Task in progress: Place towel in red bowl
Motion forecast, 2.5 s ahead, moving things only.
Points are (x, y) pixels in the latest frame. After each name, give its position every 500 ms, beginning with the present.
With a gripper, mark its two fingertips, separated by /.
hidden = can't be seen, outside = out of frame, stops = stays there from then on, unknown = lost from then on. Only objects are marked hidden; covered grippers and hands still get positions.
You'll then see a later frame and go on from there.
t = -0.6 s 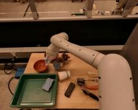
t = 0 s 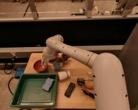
small light blue towel: (44, 63) (42, 64) (41, 64) (40, 65) stops
robot's right gripper: (44, 61)/(43, 60) (42, 62)/(41, 61) (41, 62)/(40, 62) (40, 63)/(40, 62) (41, 64)/(38, 61) (44, 65)/(35, 59)

